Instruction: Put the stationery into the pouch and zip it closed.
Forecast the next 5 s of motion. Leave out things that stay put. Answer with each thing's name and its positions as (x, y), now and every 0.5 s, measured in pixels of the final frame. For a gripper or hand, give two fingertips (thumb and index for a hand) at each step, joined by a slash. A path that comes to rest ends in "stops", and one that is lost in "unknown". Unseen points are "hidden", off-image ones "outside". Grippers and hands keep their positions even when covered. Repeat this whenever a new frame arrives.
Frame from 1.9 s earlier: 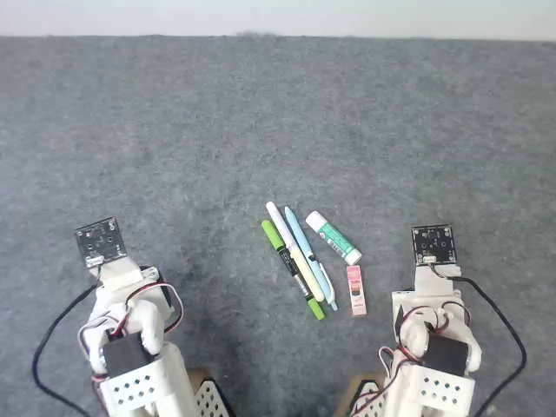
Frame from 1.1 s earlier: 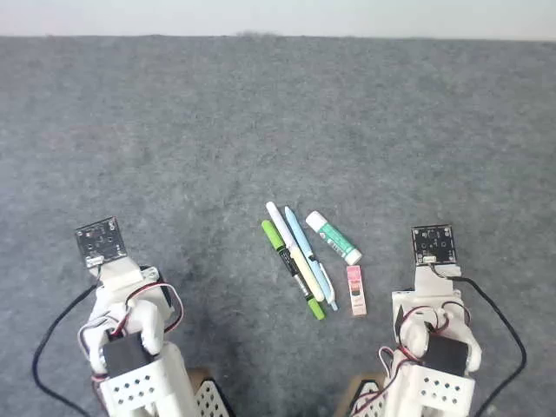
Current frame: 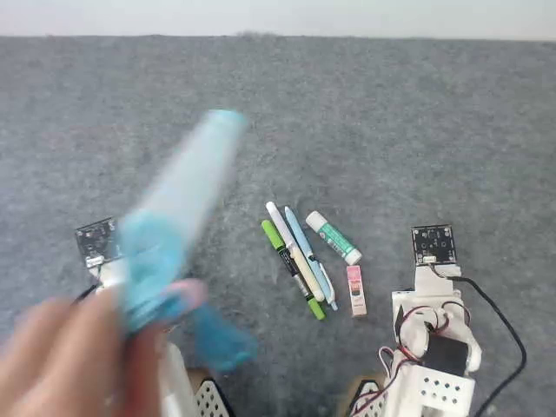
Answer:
translucent blue zipper pouch: (181, 213) (238, 219) (295, 227) stops
hand on the left: (155, 325)/(111, 294) (245, 276)/(224, 249) (235, 293)/(220, 269) outside outside outside outside outside outside outside outside

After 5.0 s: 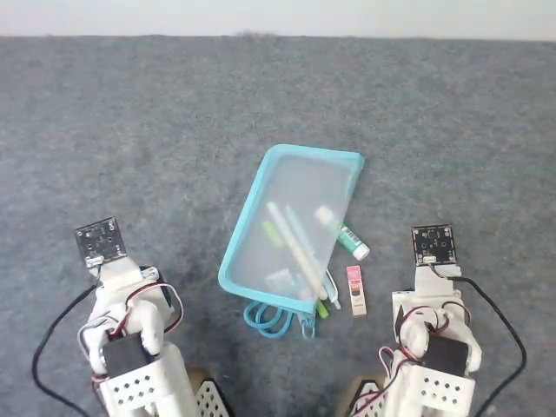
translucent blue zipper pouch: (292, 228) (292, 228) (292, 228) (292, 228) (292, 228) (285, 215) (280, 204) (279, 198) (278, 188) (275, 171) (272, 155)
right gripper: (415, 271)/(422, 271) (396, 269)/(403, 267) (378, 254)/(385, 251) (347, 248)/(353, 244) (291, 281)/(296, 275) (297, 262)/(303, 256) (316, 231)/(322, 226) (309, 229)/(316, 224) (302, 221)/(310, 217) (293, 206)/(305, 202) (285, 190)/(301, 187)

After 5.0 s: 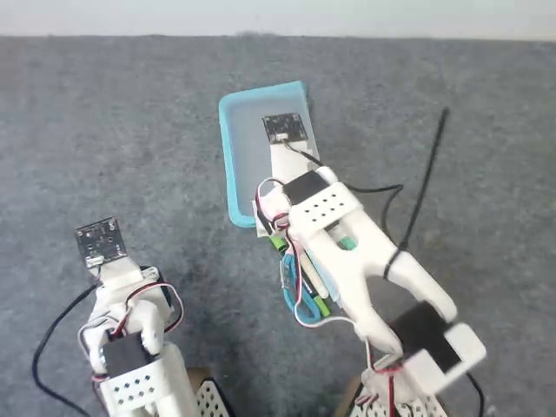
translucent blue zipper pouch: (272, 155) (272, 155) (272, 155) (272, 155) (272, 155) (272, 155) (272, 155) (272, 155) (271, 155) (266, 149) (304, 136)
right gripper: (285, 190)/(301, 187) (283, 195)/(302, 192) (281, 201)/(304, 197) (279, 206)/(306, 202) (289, 201)/(316, 198) (299, 197)/(326, 195) (289, 198)/(321, 196) (285, 208)/(309, 206) (288, 205)/(295, 203) (285, 181)/(292, 178) (336, 158)/(343, 156)

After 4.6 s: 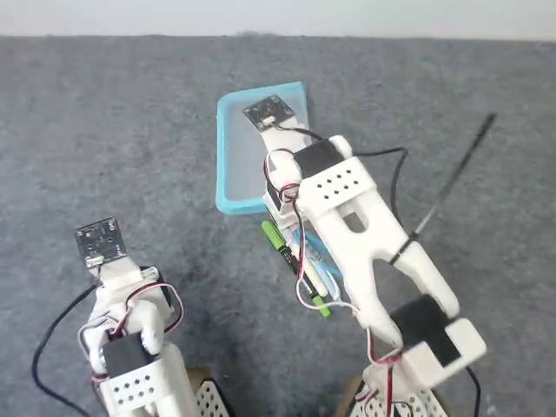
translucent blue zipper pouch: (265, 148) (314, 132) (363, 117) (361, 120) (334, 164) (334, 174) (336, 174) (339, 175) (341, 171) (321, 170) (321, 175)
left gripper: (124, 266)/(131, 264) (124, 266)/(131, 264) (124, 266)/(131, 264) (124, 266)/(131, 264) (127, 265)/(134, 263) (140, 260)/(147, 259) (149, 220)/(156, 219) (152, 186)/(181, 182) (202, 169)/(248, 190) (167, 185)/(208, 193) (182, 185)/(243, 208)
right gripper: (285, 176)/(292, 173) (348, 153)/(355, 152) (412, 130)/(419, 132) (376, 116)/(383, 115) (336, 166)/(343, 162) (319, 228)/(324, 223) (321, 231)/(326, 226) (319, 235)/(324, 229) (320, 218)/(325, 213) (281, 215)/(286, 209) (288, 215)/(293, 209)

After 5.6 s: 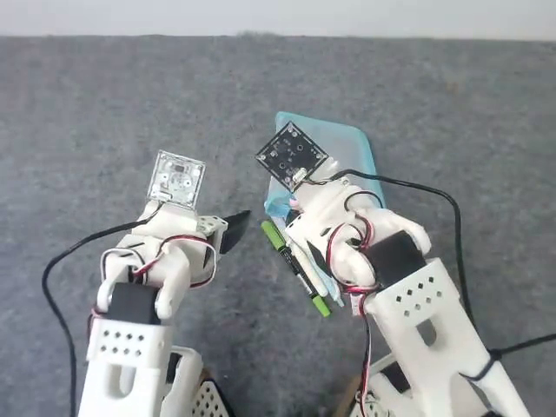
translucent blue zipper pouch: (324, 169) (326, 170) (334, 171) (334, 174) (336, 177) (331, 179) (328, 180) (328, 179) (328, 178) (335, 182) (338, 185)
left gripper: (188, 185)/(250, 210) (197, 192)/(273, 216) (211, 184)/(283, 212) (214, 185)/(285, 216) (221, 187)/(291, 225) (216, 187)/(288, 228) (218, 185)/(279, 218) (221, 181)/(280, 218) (224, 177)/(281, 218) (221, 182)/(280, 220) (175, 181)/(236, 199)
right gripper: (303, 200)/(308, 195) (304, 203)/(309, 197) (308, 211)/(313, 206) (304, 215)/(309, 210) (304, 215)/(309, 210) (304, 216)/(309, 211) (295, 223)/(301, 217) (297, 226)/(302, 220) (298, 228)/(303, 222) (292, 239)/(304, 224) (278, 246)/(297, 222)

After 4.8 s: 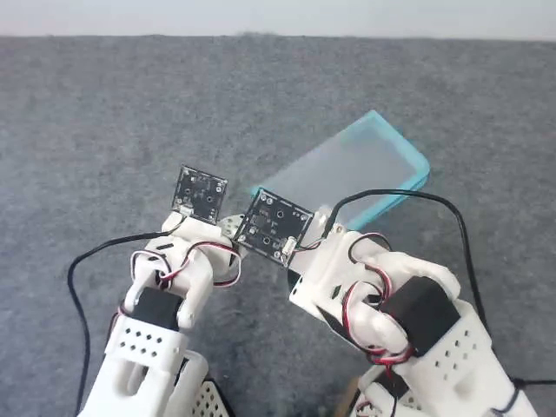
translucent blue zipper pouch: (339, 184) (336, 185) (336, 185) (337, 184) (338, 184) (338, 191) (337, 201) (337, 199) (337, 198) (339, 209) (344, 214)
left gripper: (219, 184)/(279, 221) (109, 176)/(173, 167) (90, 181)/(152, 168) (83, 182)/(144, 169) (96, 181)/(149, 169) (133, 182)/(185, 184) (180, 186)/(239, 209) (181, 190)/(249, 216) (189, 195)/(259, 224) (191, 196)/(261, 226) (201, 199)/(270, 234)
right gripper: (288, 246)/(304, 225) (263, 245)/(287, 217) (251, 237)/(277, 210) (246, 230)/(273, 205) (260, 221)/(274, 208) (275, 219)/(281, 213) (284, 221)/(289, 215) (288, 216)/(293, 210) (290, 213)/(295, 207) (281, 236)/(286, 230) (289, 232)/(295, 226)

